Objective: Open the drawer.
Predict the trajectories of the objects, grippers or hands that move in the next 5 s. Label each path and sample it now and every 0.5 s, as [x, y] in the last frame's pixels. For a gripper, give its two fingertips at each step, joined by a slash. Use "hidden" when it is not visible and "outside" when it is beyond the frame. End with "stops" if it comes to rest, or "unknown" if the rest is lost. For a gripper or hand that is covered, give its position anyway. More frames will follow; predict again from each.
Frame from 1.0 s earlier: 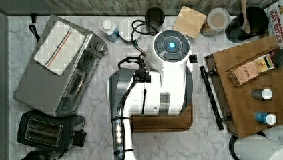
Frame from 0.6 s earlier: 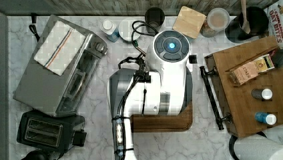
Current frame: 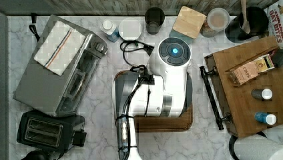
gripper: [164, 85]/[142, 80] [174, 85]/[155, 90] [188, 91]/[169, 97] [199, 97]/[180, 102] [204, 92]/[185, 100] [216, 100]/[197, 106] [223, 103]/[204, 108] [226, 96]/[206, 101] [222, 98]/[204, 102] [222, 97]/[203, 101] [217, 100]/[199, 104]

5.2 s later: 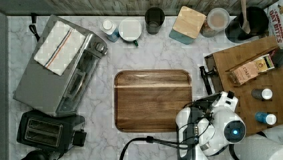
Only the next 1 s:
wooden drawer with black handle: [218, 95] [213, 96] [210, 97]
gripper: [216, 100]/[198, 105] [213, 101]/[196, 108] [204, 103]/[188, 110]

